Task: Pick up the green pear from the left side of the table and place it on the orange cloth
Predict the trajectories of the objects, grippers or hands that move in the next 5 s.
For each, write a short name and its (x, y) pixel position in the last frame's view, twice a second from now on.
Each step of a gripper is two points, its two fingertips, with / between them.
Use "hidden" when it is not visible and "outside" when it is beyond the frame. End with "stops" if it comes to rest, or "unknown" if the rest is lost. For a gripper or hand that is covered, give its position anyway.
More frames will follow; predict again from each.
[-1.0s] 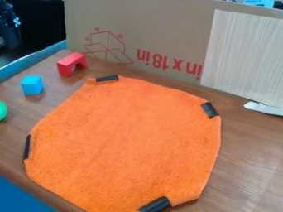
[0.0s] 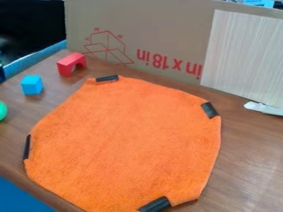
green pear: (0, 109) (0, 109) (0, 109) (0, 109) (2, 109) (5, 107) (23, 112) (60, 129) (99, 146) (131, 160) (140, 163)
black robot gripper: outside outside outside outside (0, 103)/(1, 108) (0, 100)/(2, 105) (13, 105)/(19, 110) (46, 121)/(58, 127) (86, 138)/(100, 145) (118, 151)/(134, 159) (123, 152)/(144, 162)

